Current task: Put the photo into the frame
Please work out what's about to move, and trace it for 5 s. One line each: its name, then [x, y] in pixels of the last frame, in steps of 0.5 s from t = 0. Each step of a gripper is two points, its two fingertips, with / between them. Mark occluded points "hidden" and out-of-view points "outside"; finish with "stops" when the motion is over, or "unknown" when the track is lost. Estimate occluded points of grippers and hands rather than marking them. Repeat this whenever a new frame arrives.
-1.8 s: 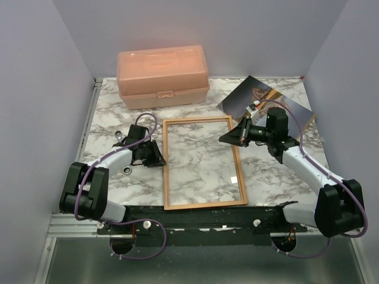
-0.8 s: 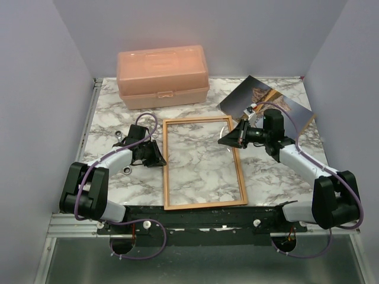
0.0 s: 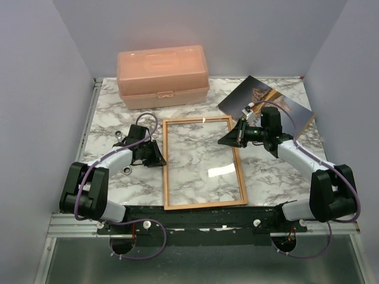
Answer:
clear plastic pane: [201, 153] [202, 154] [202, 155] [203, 157] [202, 159] stops
robot's left gripper: [163, 164]/[166, 163] [163, 164]/[166, 163] [163, 164]/[166, 163] [163, 164]/[166, 163] [163, 164]/[166, 163] [163, 164]/[166, 163] [164, 164]/[166, 163] [164, 164]/[166, 163] [164, 164]/[166, 163] [164, 163]/[167, 162] [157, 154]/[171, 151]
robot's right gripper: [219, 142]/[219, 142] [220, 143]/[220, 143] [222, 142]/[222, 142] [224, 149]/[224, 149] [226, 151]/[226, 151] [224, 154]/[226, 154] [220, 155]/[229, 159] [217, 157]/[230, 161] [218, 156]/[234, 161] [223, 153]/[241, 157] [225, 160]/[243, 164]

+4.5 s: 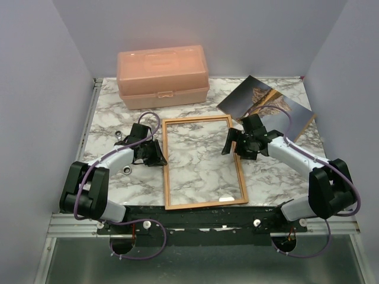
clear plastic pane: [202, 161] [202, 161] [191, 159] [182, 158] stops
wooden picture frame: [202, 162] [202, 162] [191, 159] [182, 158] stops
robot's left gripper: [164, 163]/[167, 162] [157, 154]/[171, 151] [160, 150]/[175, 148] [162, 150]/[177, 149] [174, 155]/[189, 156] [192, 150]/[209, 155] [187, 149]/[206, 155] [184, 148]/[204, 154] stops
robot's right gripper: [223, 153]/[240, 157] [225, 160]/[243, 164] [213, 158]/[229, 164] [205, 158]/[221, 163] [215, 150]/[231, 157] [236, 142]/[249, 153] [267, 132]/[282, 145] [274, 135]/[290, 147] [272, 137]/[286, 147] [271, 141]/[278, 147] [246, 140]/[253, 144]

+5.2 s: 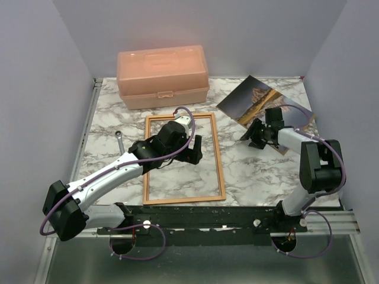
landscape photo with white back: [266, 113] [266, 113] [266, 113] [260, 113] [255, 113] [249, 112] stops
brown backing board: [266, 114] [266, 114] [266, 114] [261, 113] [255, 113] [249, 113] stops
robot's right gripper: [242, 140]/[250, 145] [273, 137]/[285, 152] [284, 142]/[293, 158] [272, 139]/[282, 154] [240, 144]/[253, 155] [254, 141]/[264, 156] [253, 133]/[259, 148] [241, 133]/[250, 145] [266, 119]/[275, 133] [287, 117]/[293, 133] [286, 119]/[291, 134]

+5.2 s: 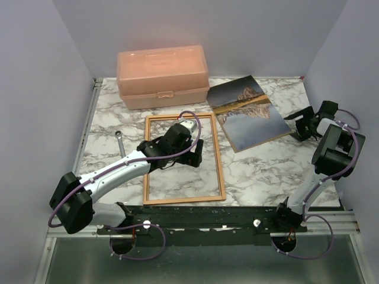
landscape photo with white back: [246, 112] [246, 112] [246, 112] [245, 113] [243, 113] [250, 112] [257, 111] [237, 124] [225, 137] [218, 143] [219, 146]
robot's left gripper: [181, 154]/[201, 160] [181, 154]/[201, 161] [181, 154]/[201, 161] [181, 155]/[201, 161] [181, 155]/[200, 161] [181, 154]/[201, 160] [179, 149]/[199, 153] [172, 154]/[190, 152] [168, 156]/[185, 152] [166, 158]/[181, 152] [167, 162]/[182, 157]
robot's right gripper: [285, 119]/[291, 134] [286, 120]/[291, 134] [289, 117]/[294, 131] [284, 117]/[289, 128] [278, 119]/[282, 128] [281, 119]/[281, 119] [284, 86]/[284, 86] [222, 109]/[222, 109] [206, 156]/[206, 155] [193, 165]/[194, 165] [183, 167]/[197, 168]

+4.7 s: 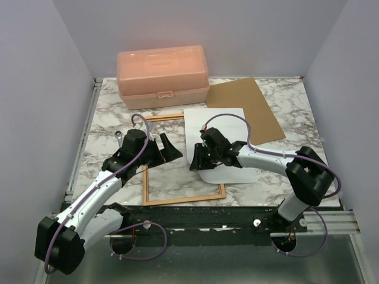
landscape photo with white back: [219, 146] [219, 147] [219, 147] [219, 147] [215, 147] [211, 148] [208, 150] [208, 152] [200, 145] [179, 142] [165, 143]
robot's left gripper: [166, 159]/[182, 154] [167, 164]/[183, 158] [171, 170]/[185, 164] [175, 172]/[189, 166] [182, 165]/[195, 159] [184, 163]/[195, 157] [182, 165]/[191, 162] [184, 167]/[186, 166] [182, 164]/[182, 164] [174, 149]/[174, 150] [162, 139]/[162, 139]
robot's right gripper: [190, 169]/[196, 169] [183, 165]/[198, 166] [228, 142]/[241, 150] [248, 142]/[260, 153] [239, 140]/[247, 150] [237, 147]/[243, 158] [237, 150]/[240, 160] [237, 151]/[240, 161] [237, 150]/[241, 160] [229, 149]/[238, 157] [212, 151]/[226, 155]

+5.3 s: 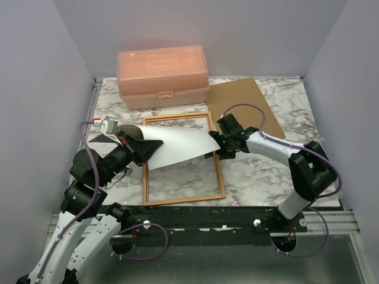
clear plastic pane: [181, 158] [181, 159] [188, 163] [194, 165] [195, 165] [194, 165] [194, 165] [192, 163] stops
wooden picture frame: [181, 158] [181, 159] [188, 163] [194, 165] [195, 165] [194, 165] [194, 165] [192, 163] stops
landscape photo with white back: [161, 143] [162, 143] [165, 143] [167, 144] [169, 145] [169, 146] [170, 144] [173, 139] [177, 134] [187, 126] [201, 123]
robot's left gripper: [161, 139]/[161, 139] [162, 140]/[162, 140] [165, 140]/[165, 140] [168, 141]/[168, 141] [169, 142]/[169, 142] [169, 144]/[170, 144] [169, 143]/[169, 143] [168, 143]/[168, 143] [170, 141]/[170, 141] [184, 111]/[184, 111] [185, 152]/[185, 152]
robot's right gripper: [206, 157]/[220, 158] [215, 161]/[219, 161] [225, 166]/[228, 166] [231, 171]/[235, 171] [229, 169]/[235, 170] [223, 164]/[232, 165] [227, 165]/[236, 166] [225, 161]/[229, 161] [218, 157]/[236, 159] [225, 156]/[243, 161] [227, 158]/[244, 164]

